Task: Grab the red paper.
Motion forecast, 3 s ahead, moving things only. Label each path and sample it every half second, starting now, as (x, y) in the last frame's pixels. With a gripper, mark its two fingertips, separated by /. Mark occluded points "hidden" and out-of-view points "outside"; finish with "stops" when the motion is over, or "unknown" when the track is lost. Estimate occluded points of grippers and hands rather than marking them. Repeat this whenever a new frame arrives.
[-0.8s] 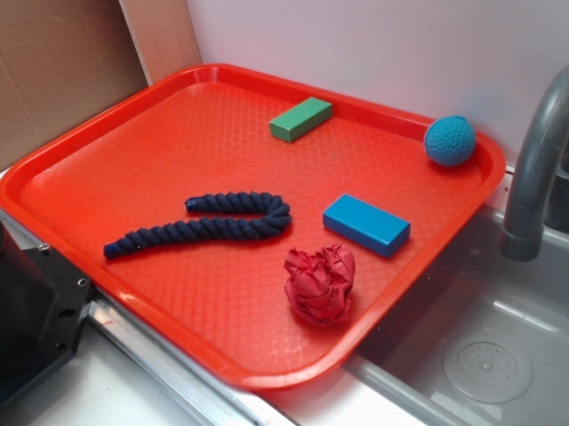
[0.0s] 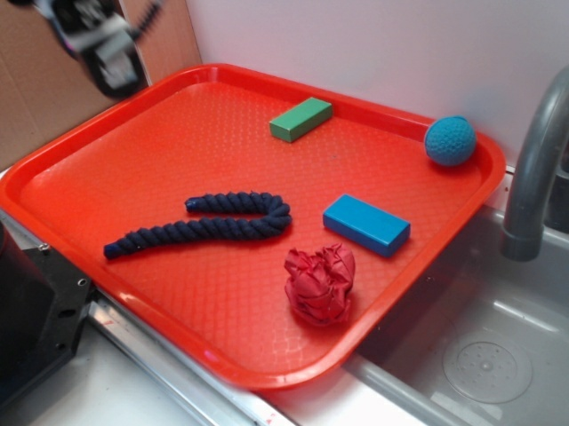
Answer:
crumpled red paper: (320, 284) (320, 284) (316, 302) (312, 313) (300, 311) (294, 314) (278, 298)
robot's right gripper: (111, 71)/(139, 98) (254, 174)/(266, 223) (321, 259)/(327, 315) (344, 279)/(343, 341) (326, 294)/(325, 354) (303, 305)/(306, 352) (295, 306)/(298, 340)

